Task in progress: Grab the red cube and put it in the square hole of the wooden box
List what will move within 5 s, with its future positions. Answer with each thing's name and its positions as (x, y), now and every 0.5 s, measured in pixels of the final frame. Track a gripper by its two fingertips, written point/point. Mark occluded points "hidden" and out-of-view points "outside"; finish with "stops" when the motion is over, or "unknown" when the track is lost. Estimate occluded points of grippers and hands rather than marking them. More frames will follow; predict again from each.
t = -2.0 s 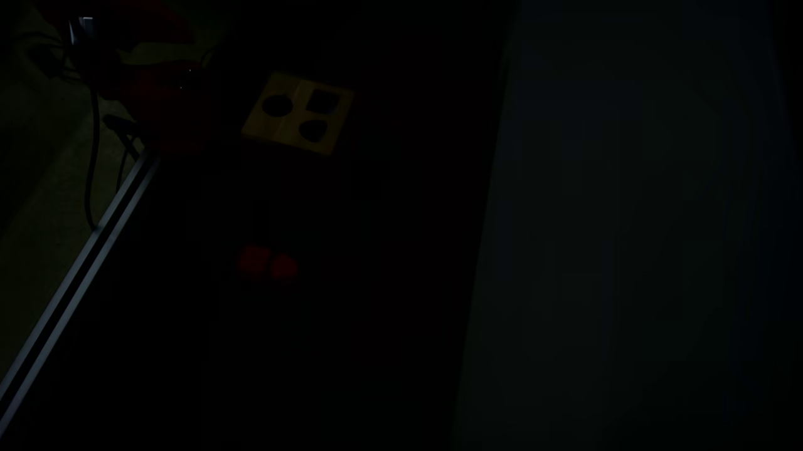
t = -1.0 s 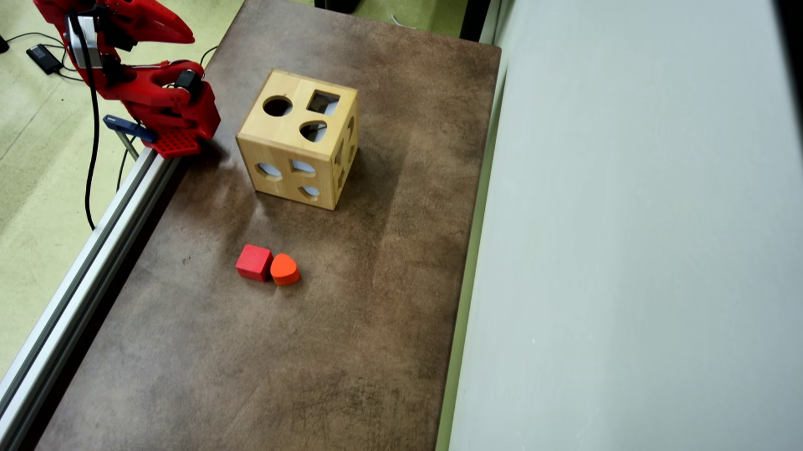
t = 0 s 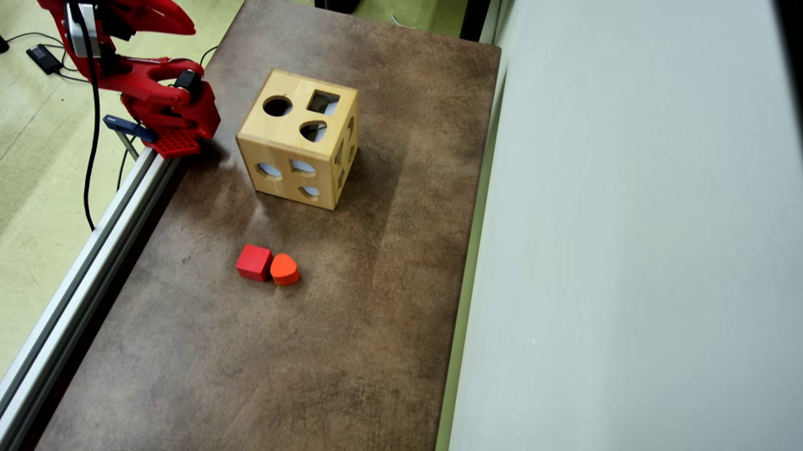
gripper: (206, 29)/(206, 30) (213, 34)/(213, 35) (217, 94)/(216, 94) (221, 145)/(220, 145) (234, 179)/(232, 179) (229, 200)/(228, 200) (237, 218)/(236, 218) (245, 235)/(240, 235) (245, 236)/(227, 234) (235, 243)/(219, 238) (237, 245)/(222, 238)

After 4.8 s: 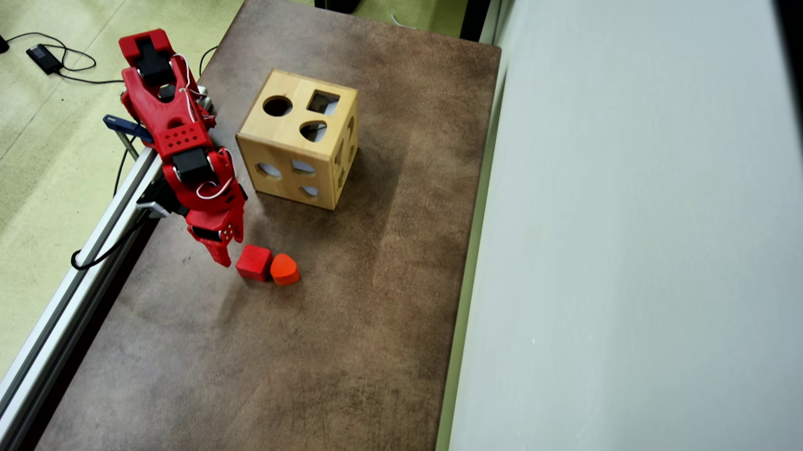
gripper: (236, 245)/(221, 238) (238, 244)/(223, 237) (239, 243)/(223, 237) (248, 250)/(233, 244) (250, 252)/(234, 246) (250, 251)/(224, 242) (262, 245)/(233, 237) (257, 238)/(229, 229) (257, 238)/(229, 229) (258, 243)/(230, 234) (253, 245)/(225, 235)

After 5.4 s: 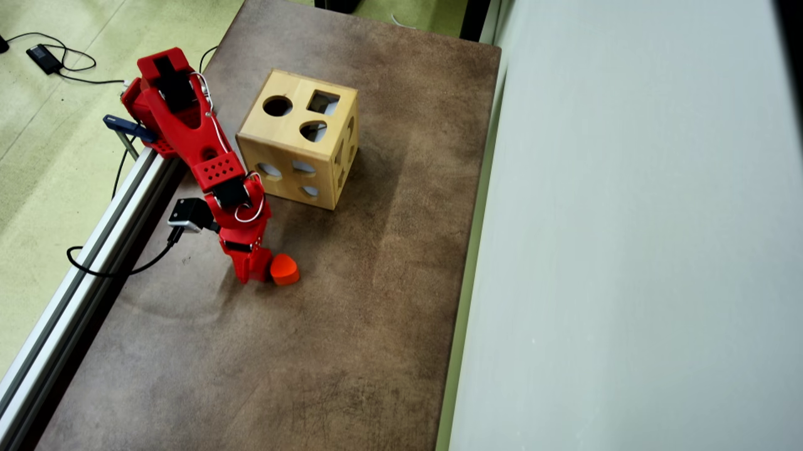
red cube: (255, 263) (255, 262) (254, 258) (252, 254) (272, 227) (296, 186) (304, 144) (310, 103) (315, 78) (320, 79) (325, 83)
gripper: (255, 246)/(227, 236) (258, 252)/(242, 247) (258, 252)/(242, 247) (259, 248)/(242, 245) (272, 221)/(255, 222) (295, 177)/(276, 186) (305, 137)/(289, 150) (303, 95)/(290, 109) (311, 67)/(302, 83) (315, 77)/(306, 92) (318, 76)/(311, 91)

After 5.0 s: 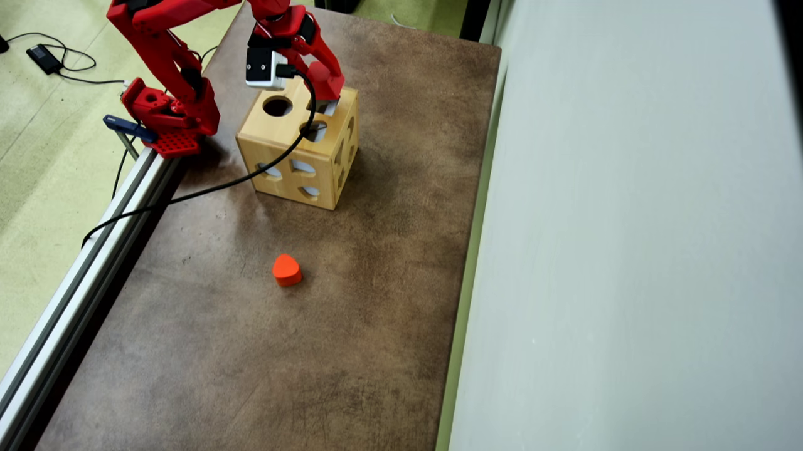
gripper: (318, 76)/(311, 91) (310, 83)/(302, 97) (310, 83)/(302, 97) (310, 83)/(302, 97) (310, 84)/(302, 98) (309, 76)/(301, 90) (310, 82)/(303, 96) (311, 87)/(302, 101) (313, 88)/(304, 102) (318, 91)/(310, 105) (304, 94)/(296, 108)

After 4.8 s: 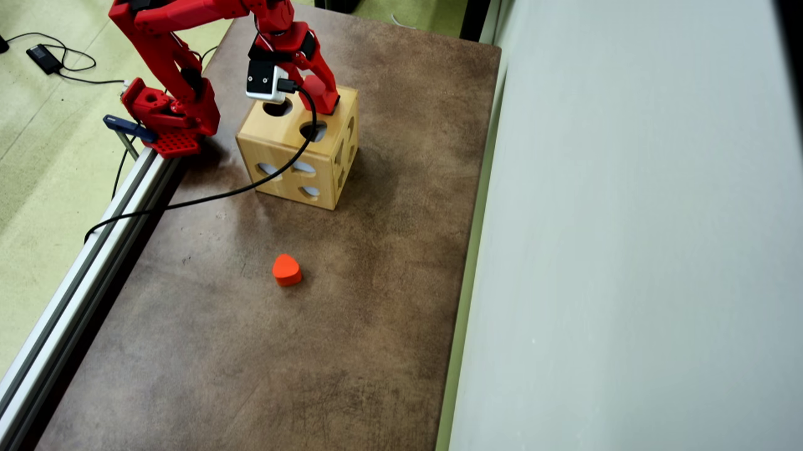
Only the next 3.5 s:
gripper: (305, 90)/(297, 103) (304, 99)/(296, 112) (306, 98)/(298, 111) (308, 96)/(298, 113) (283, 39)/(282, 40) (245, 49)/(245, 50) (225, 39)/(225, 40) (209, 38)/(209, 39)

